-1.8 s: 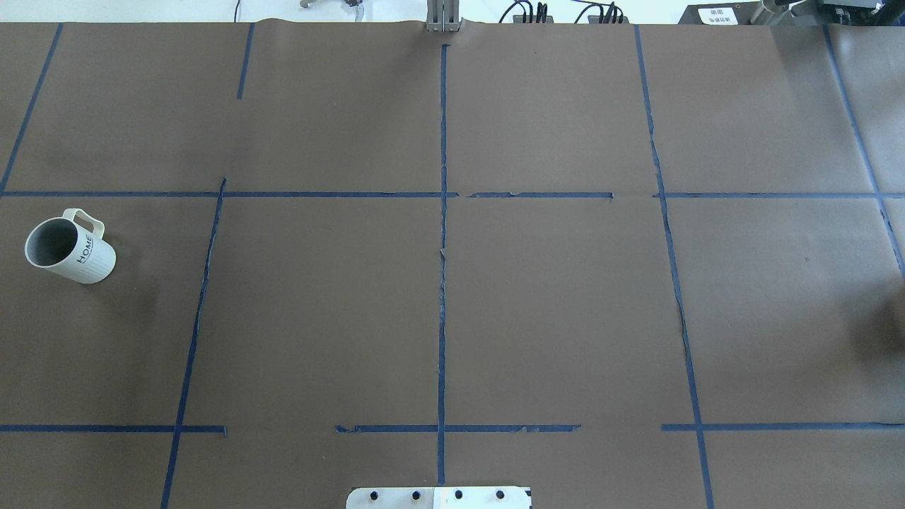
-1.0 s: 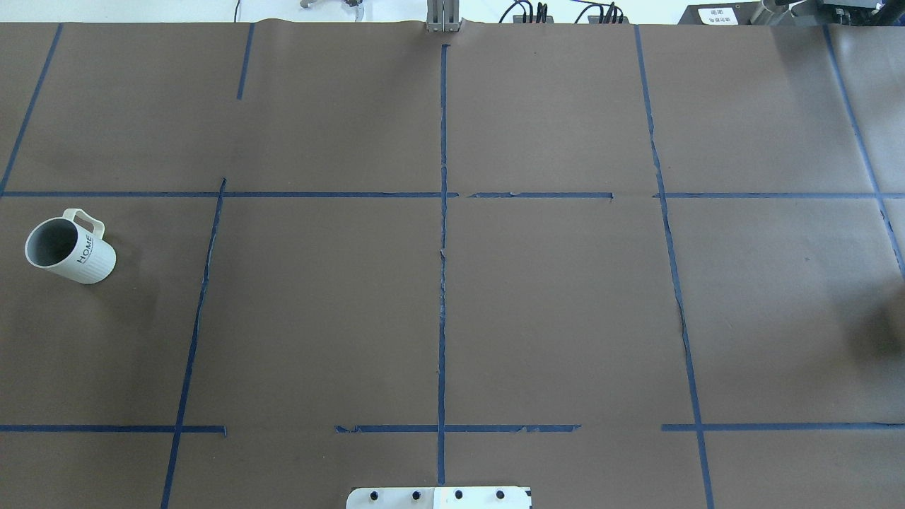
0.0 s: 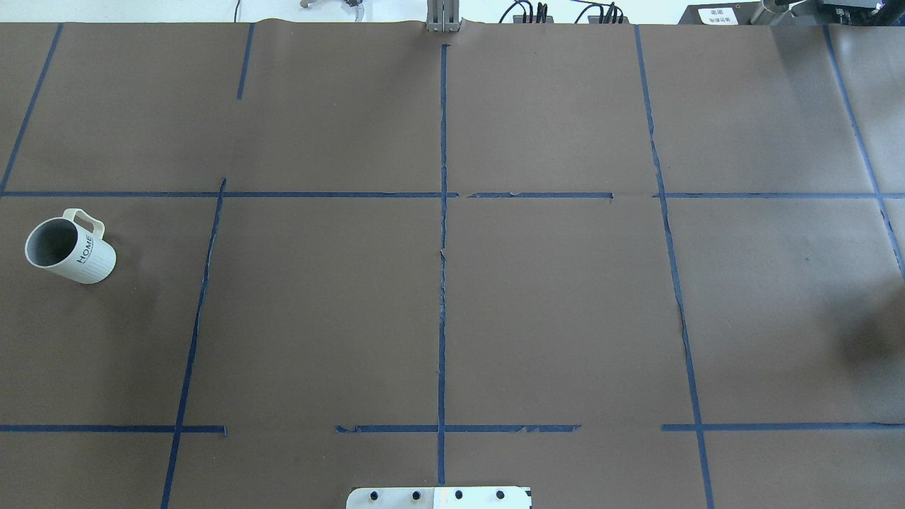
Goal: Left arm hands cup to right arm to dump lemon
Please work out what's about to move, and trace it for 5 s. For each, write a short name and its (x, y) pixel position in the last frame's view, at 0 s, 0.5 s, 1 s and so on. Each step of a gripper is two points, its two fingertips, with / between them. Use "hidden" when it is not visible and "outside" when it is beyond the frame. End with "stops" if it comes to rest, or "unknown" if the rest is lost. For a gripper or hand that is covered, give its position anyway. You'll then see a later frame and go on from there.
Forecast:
white mug: (71, 249) (71, 249) (71, 249) (71, 249) (71, 249) (69, 249) (66, 244) (76, 220) (186, 194) (287, 192) (323, 186)
robot's left gripper: outside outside outside outside/(22, 219) outside/(41, 243) (14, 243)/(42, 248) (25, 238)/(28, 238) (30, 218)/(33, 217) (140, 190)/(143, 189) (247, 205)/(249, 203) (286, 201)/(288, 199)
robot's right gripper: outside outside outside outside outside outside outside outside (843, 125)/(886, 97) (725, 108)/(761, 70) (561, 117)/(600, 75)

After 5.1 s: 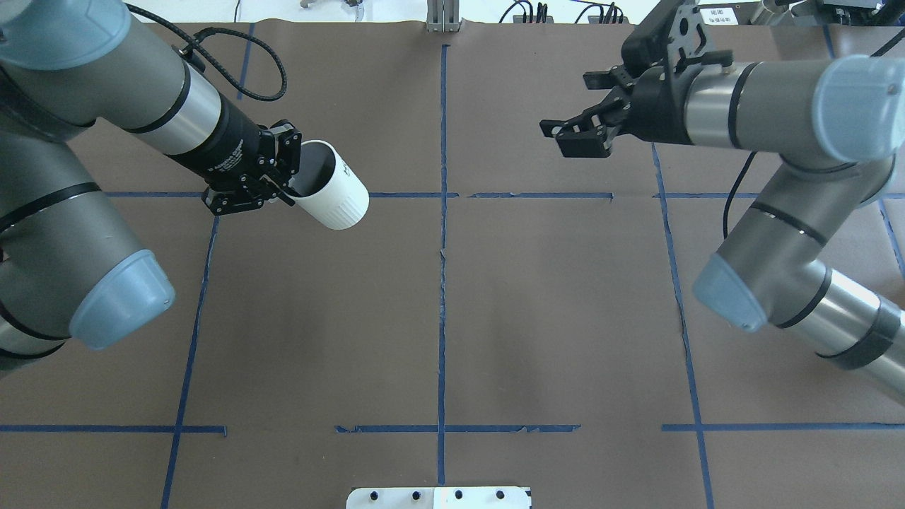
white mug: (328, 185) (372, 175) (410, 170) (431, 177) (448, 180) (455, 178) (459, 177) (460, 177) (463, 175) (495, 147) (584, 113)
robot's left gripper: (292, 199)/(294, 197) (345, 186)/(347, 184) (375, 189)/(377, 187) (401, 203)/(403, 201) (413, 204)/(415, 202) (419, 203)/(421, 200) (424, 202)/(426, 200) (427, 201)/(429, 199) (413, 211)/(446, 179) (320, 220)/(382, 188) (223, 202)/(287, 201)
robot's right gripper: (543, 126)/(582, 82) (461, 187)/(500, 133) (440, 214)/(478, 157) (437, 218)/(475, 161) (438, 219)/(475, 162) (437, 219)/(475, 161) (437, 218)/(475, 161) (437, 218)/(474, 162) (442, 217)/(475, 166) (458, 206)/(495, 161) (541, 137)/(586, 115)

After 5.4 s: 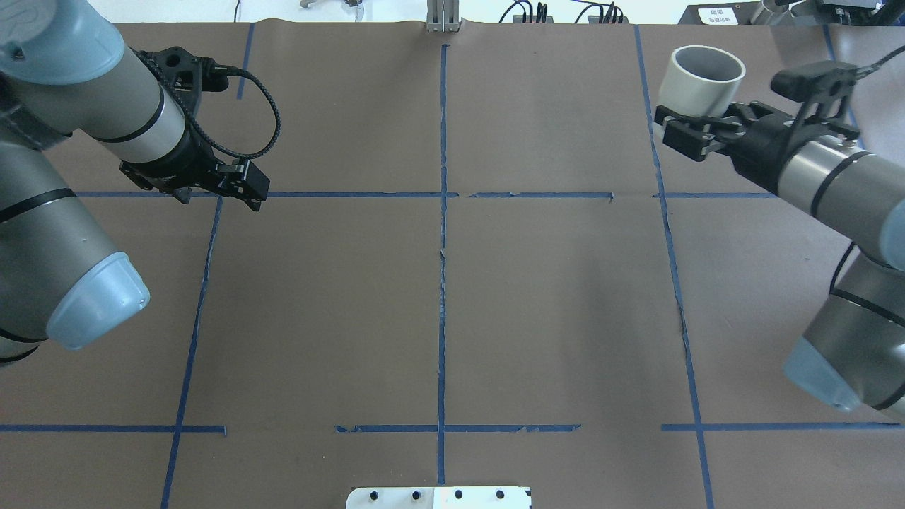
white mug: (700, 83) (848, 109) hidden hidden hidden hidden hidden hidden hidden hidden hidden
robot's left gripper: (191, 198)/(255, 205) (191, 206)/(256, 205) (195, 209)/(261, 205) (199, 215)/(264, 212) stops
robot's right gripper: (663, 111)/(709, 101) (814, 128)/(860, 122) outside outside outside outside outside outside outside outside outside

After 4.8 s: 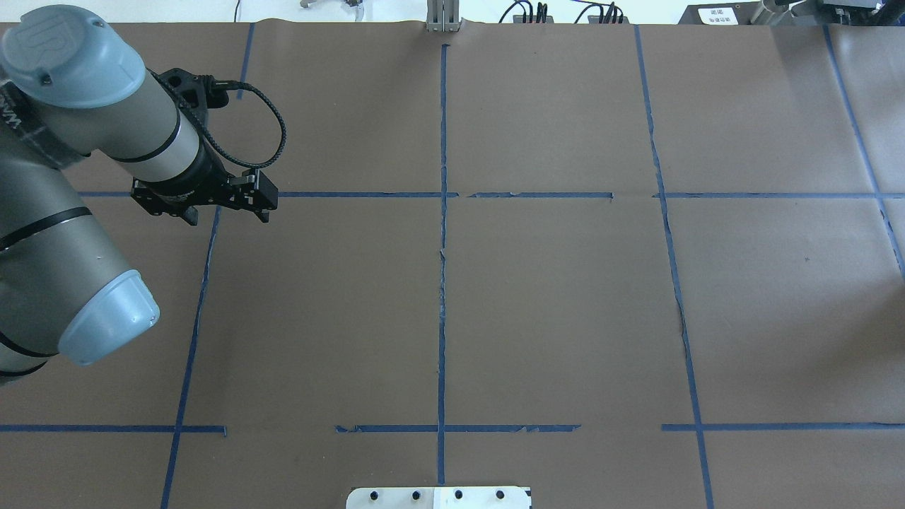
robot's left gripper: (198, 219)/(263, 217) (198, 219)/(263, 216) (198, 219)/(263, 217) (198, 219)/(263, 217) (199, 220)/(264, 218) (199, 220)/(264, 218) (199, 221)/(264, 219) (199, 221)/(264, 218) (199, 221)/(264, 219) (202, 214)/(267, 213) (222, 191)/(289, 190)

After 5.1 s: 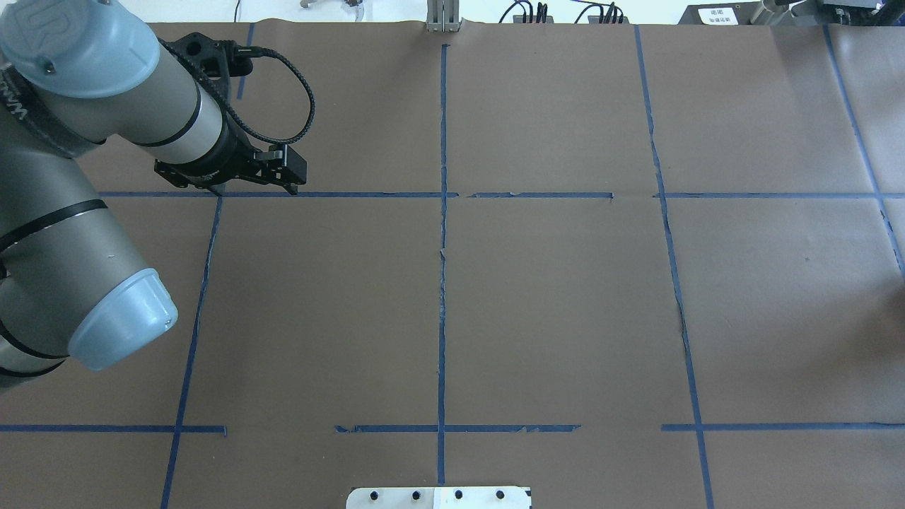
white mug: hidden (885, 133) (755, 88) (589, 100) (502, 119) (468, 146) (435, 174) (416, 188) (412, 189) (409, 190) (401, 193)
robot's left gripper: (225, 189)/(292, 188) (234, 180)/(302, 178) (279, 187)/(341, 185) (280, 188)/(344, 180) (318, 183)/(369, 161) (352, 176)/(395, 149) (356, 174)/(400, 147) (357, 177)/(395, 153) (346, 186)/(382, 164) (349, 191)/(384, 170) (353, 195)/(387, 175)
robot's right gripper: outside (878, 139)/outside (706, 107)/(751, 80) (550, 125)/(596, 100) (475, 143)/(523, 117) (430, 168)/(478, 143) (408, 198)/(454, 170) (390, 213)/(437, 183) (389, 213)/(436, 183) (386, 213)/(433, 182) (381, 215)/(427, 182)

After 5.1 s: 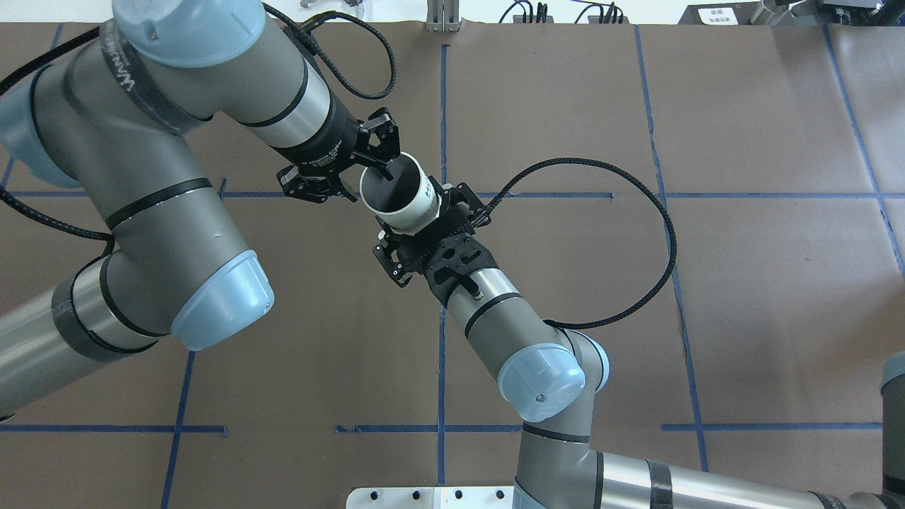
white mug: (400, 194) (399, 194) (399, 194) (399, 194) (399, 194) (400, 195) (401, 197) (398, 195) (362, 165) (291, 124) (213, 130)
robot's left gripper: (353, 196)/(387, 176) (356, 204)/(388, 185) (361, 212)/(390, 196) (359, 214)/(383, 201) (362, 213)/(381, 203) (374, 209)/(377, 208) (372, 210)/(374, 209) (369, 209)/(371, 208) (340, 181)/(342, 180) (258, 122)/(260, 121) (164, 140)/(166, 140)
robot's right gripper: (381, 216)/(427, 182) (382, 216)/(426, 181) (380, 215)/(425, 180) (381, 215)/(426, 180) (381, 215)/(426, 180) (379, 221)/(429, 182) (380, 225)/(430, 185) (379, 230)/(428, 190) (376, 232)/(426, 193) (377, 235)/(428, 198) (426, 168)/(477, 139)

